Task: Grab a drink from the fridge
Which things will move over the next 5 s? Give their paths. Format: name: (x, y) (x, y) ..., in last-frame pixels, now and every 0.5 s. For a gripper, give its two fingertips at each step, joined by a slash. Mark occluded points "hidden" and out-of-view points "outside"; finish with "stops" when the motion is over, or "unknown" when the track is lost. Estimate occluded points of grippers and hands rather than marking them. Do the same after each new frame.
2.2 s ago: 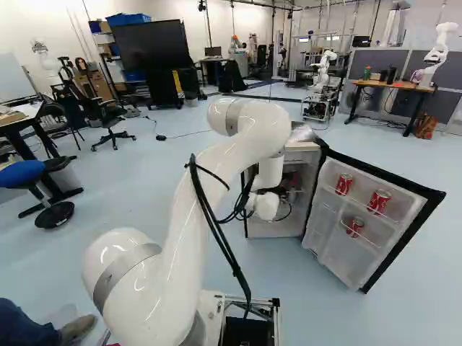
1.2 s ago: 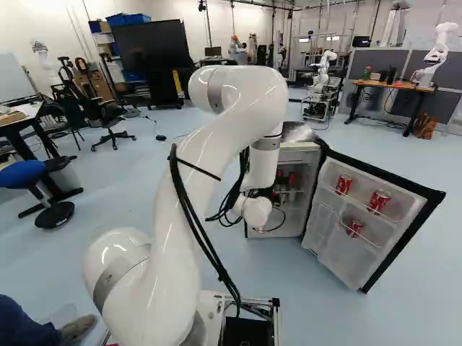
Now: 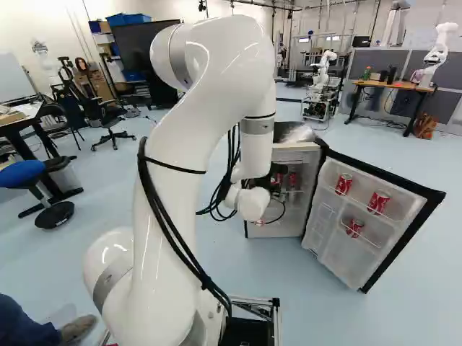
red soda can: (274, 183) (273, 179) (272, 174) (272, 168) (272, 162) (272, 155) (272, 146) (273, 139) (272, 135) stops
robot gripper: (267, 184)/(281, 185) (266, 179)/(280, 180) (265, 175)/(279, 175) (265, 169)/(279, 169) (264, 162)/(279, 163) (265, 155)/(279, 156) (265, 147)/(279, 148) (265, 140)/(280, 140) (266, 136)/(280, 136) stops

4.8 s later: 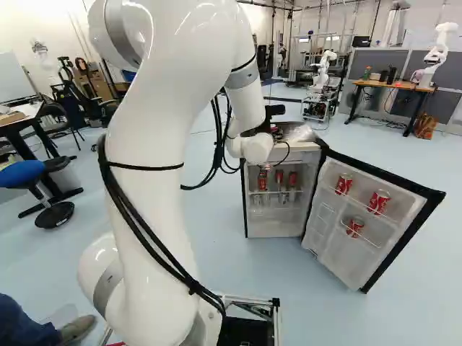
robot gripper: (266, 134)/(279, 135) (265, 132)/(278, 133) (262, 132)/(279, 132) (257, 131)/(286, 132) (255, 130)/(289, 130) (264, 127)/(298, 128) (273, 125)/(308, 127) (282, 123)/(317, 125) (295, 121)/(330, 124) (310, 123)/(345, 127) (325, 125)/(362, 130)

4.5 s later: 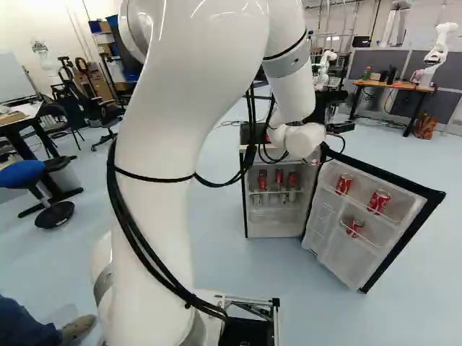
robot gripper: (310, 123)/(345, 127) (325, 125)/(362, 130) (340, 127)/(379, 133) (353, 131)/(393, 138) (363, 136)/(403, 144) (371, 140)/(412, 149) (368, 143)/(412, 153) (364, 146)/(408, 157) (363, 149)/(405, 159) (367, 153)/(408, 162) (373, 159)/(412, 167)

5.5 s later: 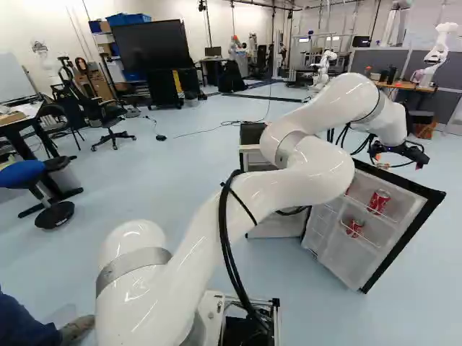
black mini fridge door: (364, 219) (364, 219) (364, 219) (362, 221) (355, 227) (344, 231) (329, 232) (312, 230) (302, 227) (292, 223) (287, 217)
robot gripper: (378, 159)/(417, 169) (377, 163)/(417, 174) (373, 168)/(413, 181) (367, 173)/(410, 189) (360, 179)/(406, 200) (354, 185)/(399, 209) (349, 190)/(388, 212) (338, 197)/(376, 214) (325, 199)/(363, 214) (312, 199)/(349, 213) (301, 197)/(336, 210)

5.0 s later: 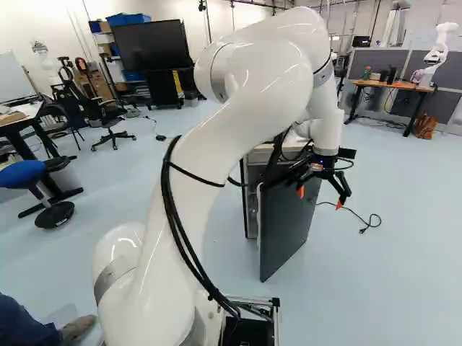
black mini fridge door: (287, 217) (284, 211) (283, 207) (282, 202) (282, 197) (282, 194) stops
robot gripper: (301, 197)/(336, 210) (292, 194)/(326, 204) (284, 190)/(317, 197) (275, 184)/(307, 190) (269, 176)/(299, 181) (265, 172)/(295, 176) (263, 172)/(293, 175) (262, 173)/(292, 177) (262, 175)/(292, 180) (259, 171)/(290, 176) (253, 162)/(284, 163)

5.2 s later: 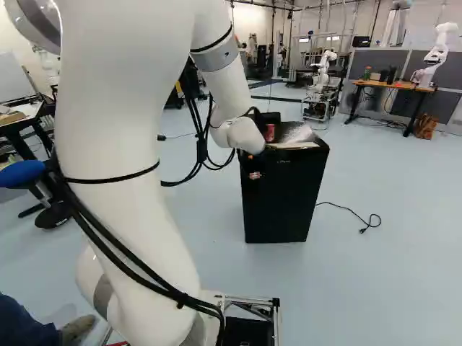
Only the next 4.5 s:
red soda can: (269, 132) (269, 132) (269, 132) (269, 132) (269, 132) (270, 132) (271, 131) (273, 126) (272, 121) (270, 120)
robot gripper: (250, 157)/(282, 154) (248, 141)/(282, 142) (250, 133)/(282, 134) (252, 132)/(283, 133) (254, 131)/(284, 132) (258, 130)/(283, 131) (263, 129)/(280, 130) (266, 124)/(279, 125) (266, 118)/(279, 119) (264, 117)/(277, 118)

